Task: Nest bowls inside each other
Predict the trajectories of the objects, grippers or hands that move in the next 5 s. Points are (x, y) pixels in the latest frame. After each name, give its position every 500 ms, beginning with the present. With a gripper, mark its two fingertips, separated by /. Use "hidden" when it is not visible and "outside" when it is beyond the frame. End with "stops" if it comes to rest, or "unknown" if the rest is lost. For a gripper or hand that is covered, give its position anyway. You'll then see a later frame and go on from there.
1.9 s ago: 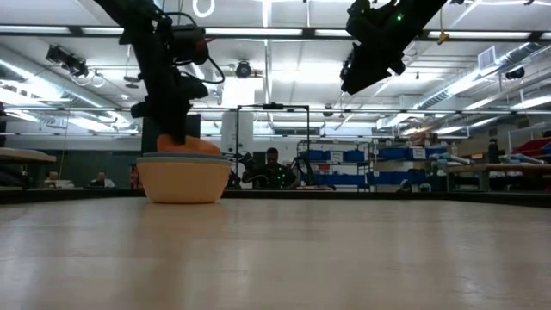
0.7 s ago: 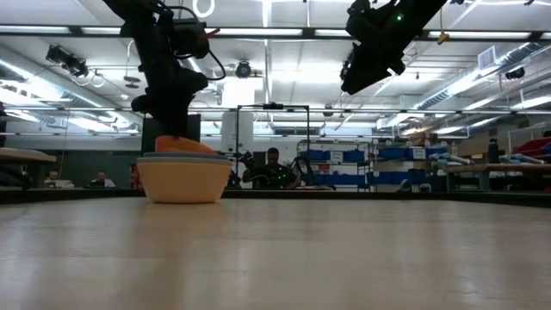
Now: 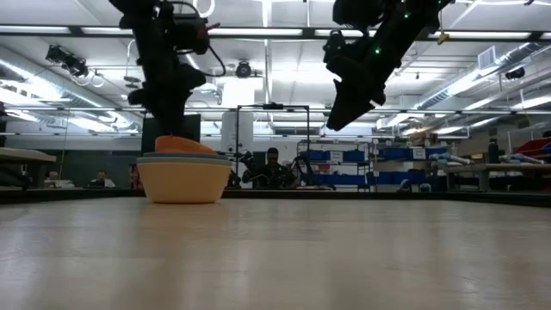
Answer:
robot's left gripper: (171, 133)/(180, 131) (170, 144)/(179, 142) (177, 132)/(186, 130) (161, 148)/(170, 148) (176, 130)/(185, 128) (175, 130)/(184, 128) (170, 131)/(180, 135) (165, 154)/(174, 160) (187, 105)/(197, 104) outside outside
robot's right gripper: (329, 127)/(334, 129) (323, 124)/(328, 126) (324, 124)/(329, 126) (323, 124)/(328, 125) (324, 124)/(329, 126) (324, 124)/(329, 126) (322, 123)/(327, 125) (322, 124)/(328, 126) (312, 114)/(317, 115) outside outside

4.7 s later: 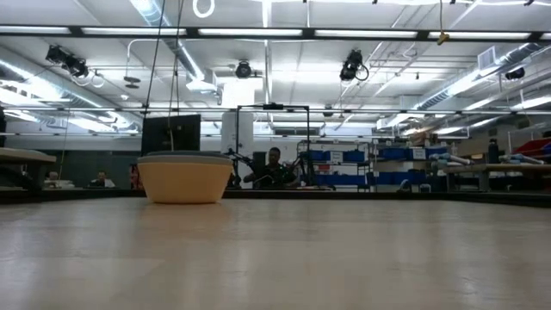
robot's left gripper: outside outside (151, 11)/(152, 1) (147, 43)/(149, 35) (151, 75)/(153, 69) (151, 74)/(145, 66) (131, 65)/(113, 49) (157, 86)/(152, 78) (156, 101)/(150, 95) stops
robot's right gripper: outside outside outside outside (461, 9)/(449, 17) (438, 53)/(431, 59) (433, 61)/(427, 66) (425, 71)/(423, 76) (428, 87)/(424, 91) stops

